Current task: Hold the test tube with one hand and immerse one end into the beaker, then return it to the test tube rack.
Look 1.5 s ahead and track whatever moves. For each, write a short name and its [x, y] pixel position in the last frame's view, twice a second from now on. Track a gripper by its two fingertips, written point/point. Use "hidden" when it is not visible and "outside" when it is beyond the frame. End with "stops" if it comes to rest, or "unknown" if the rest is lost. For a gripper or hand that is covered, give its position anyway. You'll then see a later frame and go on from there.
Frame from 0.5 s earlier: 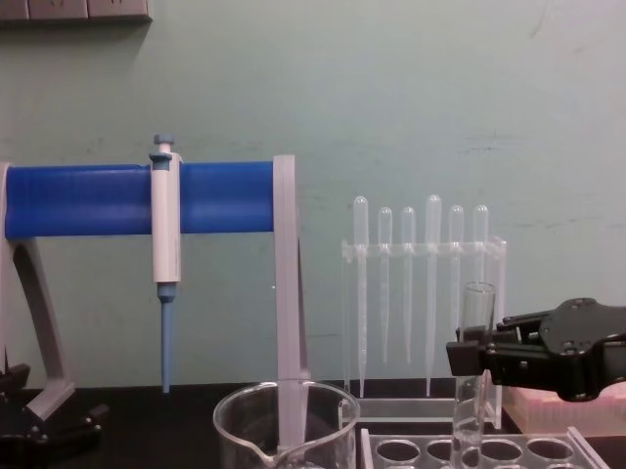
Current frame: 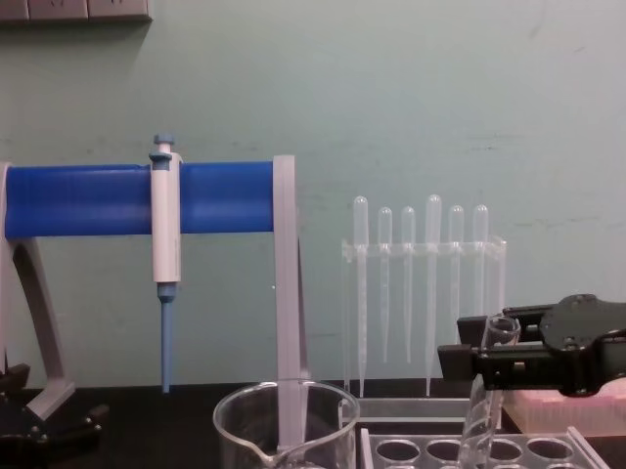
robot's right gripper: [449, 363]/[466, 334] [494, 190]/[547, 177] [575, 272]/outside [581, 283]/outside

